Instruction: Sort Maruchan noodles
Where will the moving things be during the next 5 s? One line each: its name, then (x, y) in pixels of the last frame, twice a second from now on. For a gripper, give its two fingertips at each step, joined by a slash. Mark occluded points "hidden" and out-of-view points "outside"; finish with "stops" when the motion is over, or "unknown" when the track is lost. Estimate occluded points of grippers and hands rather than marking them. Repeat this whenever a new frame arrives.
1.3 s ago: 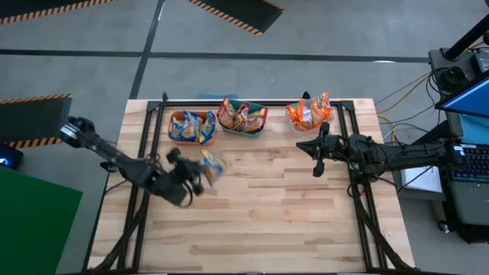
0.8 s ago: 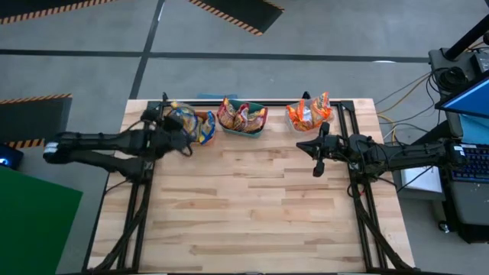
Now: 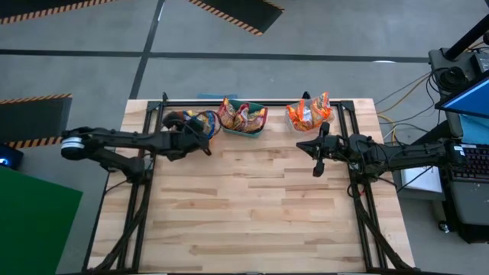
robot's left gripper: (193, 119)/(193, 119) (192, 121)/(193, 122) (186, 115)/(191, 119) (186, 108)/(192, 111) (185, 113)/(190, 115) (197, 136)/(200, 140) (196, 158)/(196, 162) (189, 169)/(188, 174) (187, 176)/(187, 176) (189, 156)/(189, 156) (189, 154)/(189, 154)
robot's right gripper: (297, 144)/(297, 144) (297, 144)/(297, 144) (297, 145)/(297, 145) (297, 145)/(297, 145) (297, 145)/(297, 145) (298, 153)/(298, 153) (304, 153)/(304, 153) (307, 153)/(307, 153) (310, 154)/(310, 154) (309, 151)/(309, 151) (309, 147)/(309, 147)

